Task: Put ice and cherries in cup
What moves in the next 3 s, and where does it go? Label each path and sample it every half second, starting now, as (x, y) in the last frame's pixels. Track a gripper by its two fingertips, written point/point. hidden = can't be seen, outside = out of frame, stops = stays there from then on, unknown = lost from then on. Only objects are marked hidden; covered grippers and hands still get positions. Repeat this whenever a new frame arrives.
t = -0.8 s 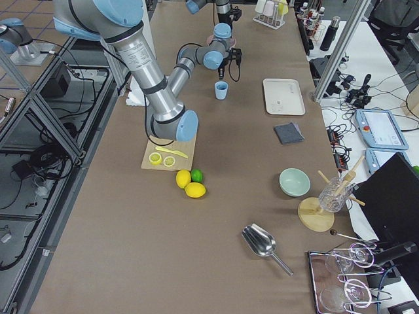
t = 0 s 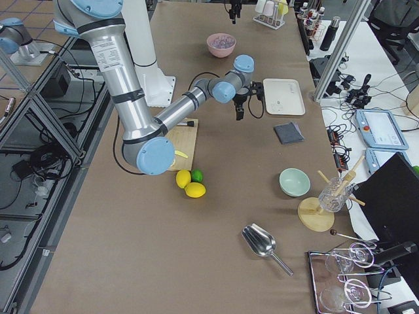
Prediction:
robot's left gripper: (237, 19)/(232, 25) (235, 5)/(231, 11) (231, 1)/(228, 7) outside/(227, 5) stops
robot's right gripper: (236, 108)/(238, 122) (234, 164)/(241, 181) (226, 205)/(235, 226) (226, 207)/(234, 229) (227, 203)/(236, 225) stops

